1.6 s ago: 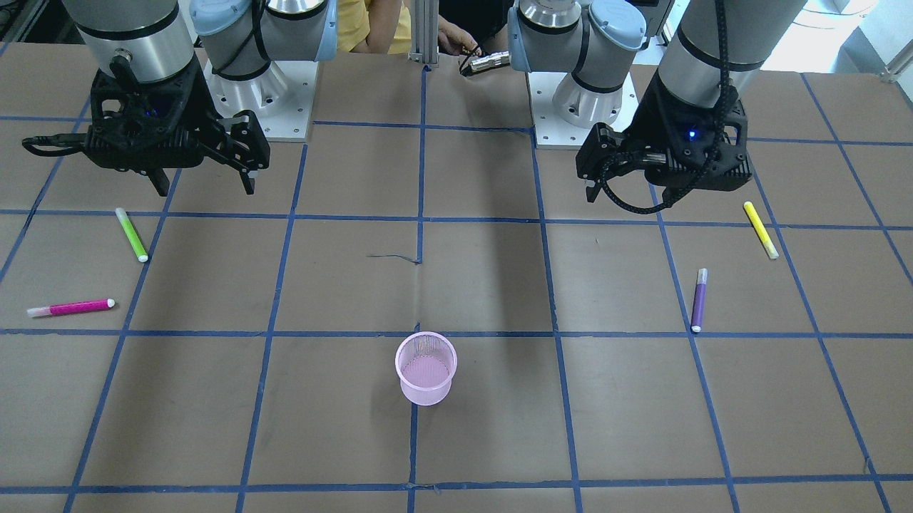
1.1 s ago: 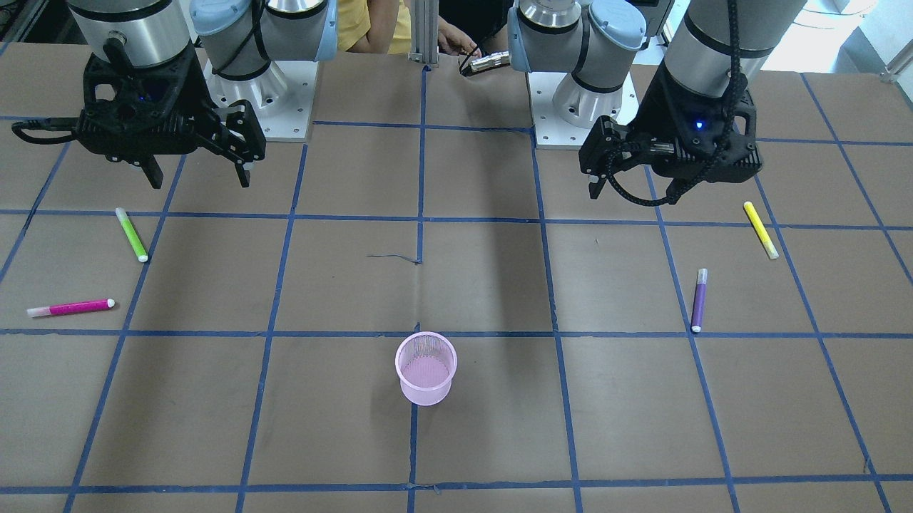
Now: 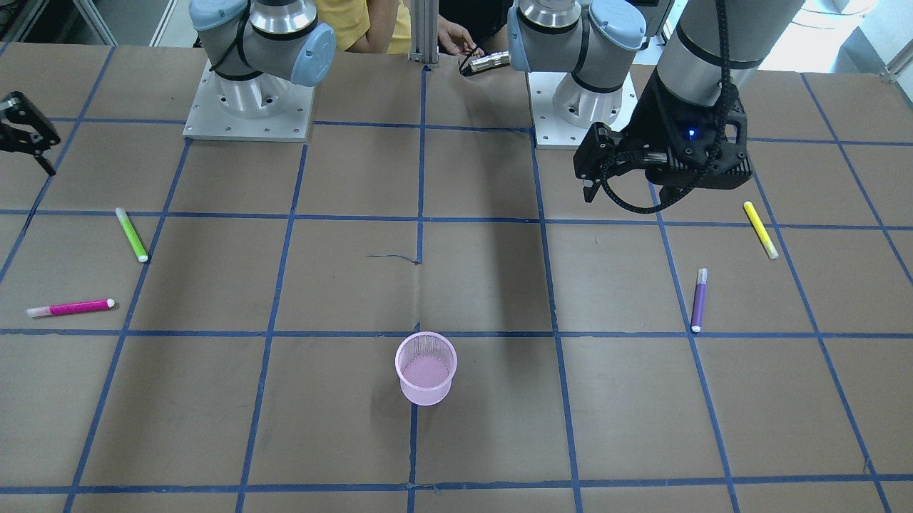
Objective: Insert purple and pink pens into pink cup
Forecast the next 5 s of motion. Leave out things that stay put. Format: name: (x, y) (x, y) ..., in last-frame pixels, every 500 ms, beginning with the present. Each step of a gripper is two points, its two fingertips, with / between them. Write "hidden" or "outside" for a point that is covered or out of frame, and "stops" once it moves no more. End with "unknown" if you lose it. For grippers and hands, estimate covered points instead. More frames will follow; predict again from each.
pink pen: (71, 308) (71, 308) (71, 308) (71, 308) (71, 308) (71, 308) (71, 308) (68, 307) (48, 302) (108, 304) (187, 307)
robot's left gripper: (658, 202)/(589, 198) (660, 205)/(591, 202) (655, 211)/(587, 207) (655, 214)/(587, 211) (651, 233)/(586, 228) (702, 301)/(642, 291) (732, 344)/(681, 322) (731, 358)/(683, 332) (733, 358)/(686, 333) (727, 335)/(681, 313) (714, 327)/(676, 309)
robot's right gripper: (51, 174)/outside outside (33, 238)/(20, 287) (68, 261)/(66, 306) (82, 270)/(81, 314) (88, 281)/(86, 324) (94, 290)/(91, 322) (92, 303)/(92, 312) (70, 301)/(69, 309) (37, 297)/(35, 306) (136, 293)/(135, 303)

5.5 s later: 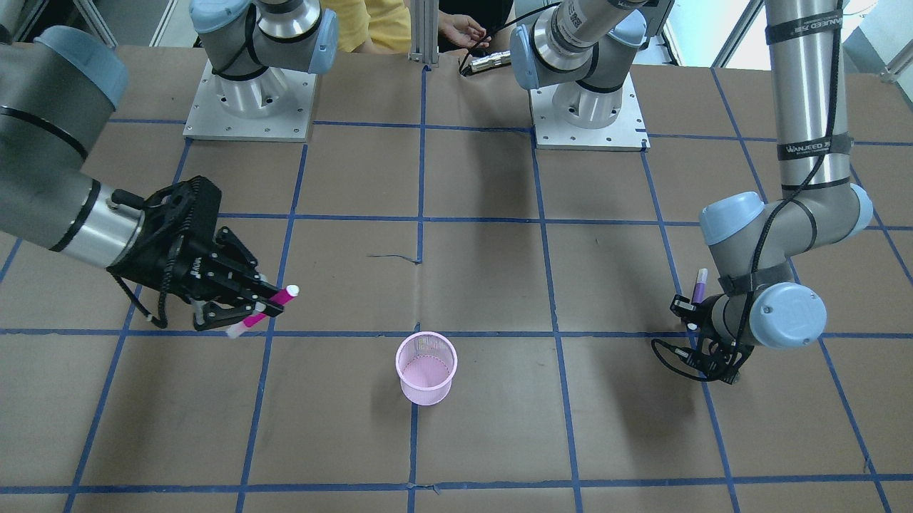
pink pen: (262, 311) (334, 329) (405, 348) (434, 361) (427, 369) stops
purple pen: (699, 299) (701, 298) (702, 296) (700, 294) (693, 292) (687, 290) (683, 286) (668, 284) (602, 287) (536, 289) (478, 307)
robot's left gripper: (697, 322)/(683, 315) (697, 323)/(688, 319) (702, 318)/(692, 314) (702, 315)/(692, 311) (696, 315)/(686, 311) (687, 308)/(677, 305) (682, 306)/(672, 302) (678, 304)/(668, 300) (644, 299)/(633, 295) (569, 303)/(558, 297) (457, 325)/(445, 318)
robot's right gripper: (282, 299)/(281, 310) (420, 312)/(420, 324) (451, 338)/(452, 349) (460, 337)/(460, 348) (462, 333)/(462, 347) (435, 313)/(423, 375) (335, 265)/(298, 331) (253, 169)/(197, 221) (218, 161)/(144, 185) (259, 187)/(182, 196) (271, 201)/(192, 205)

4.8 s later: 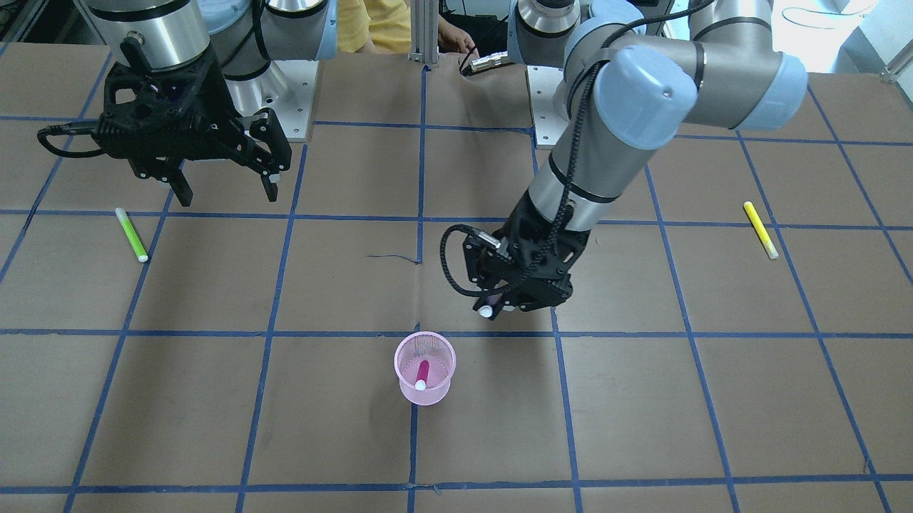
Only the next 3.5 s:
purple pen: (498, 291) (451, 330) (438, 341) (428, 349) (426, 358) (422, 370) stops
robot's left gripper: (496, 315)/(484, 308) (439, 354)/(427, 347) (419, 370)/(407, 363) (417, 374)/(405, 367) (420, 379)/(408, 372) (437, 387)/(415, 373) (468, 387)/(409, 353) (575, 326)/(510, 305)

